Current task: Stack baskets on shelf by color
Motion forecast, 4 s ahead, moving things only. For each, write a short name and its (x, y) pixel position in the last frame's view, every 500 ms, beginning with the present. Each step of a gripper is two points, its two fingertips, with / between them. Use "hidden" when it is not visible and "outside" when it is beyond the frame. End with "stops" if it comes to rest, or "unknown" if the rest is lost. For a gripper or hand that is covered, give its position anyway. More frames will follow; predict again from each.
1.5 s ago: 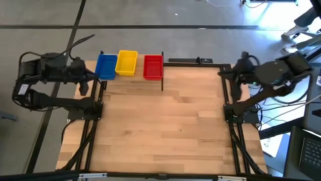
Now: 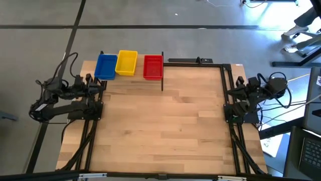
robot's left gripper: (106, 88)/(106, 88) (116, 89)/(116, 89) (124, 96)/(124, 96) (126, 102)/(126, 102) stops
robot's right gripper: (226, 93)/(226, 93) (223, 95)/(223, 95) (214, 108)/(214, 108) (207, 113)/(207, 113) (205, 114)/(205, 114) stops

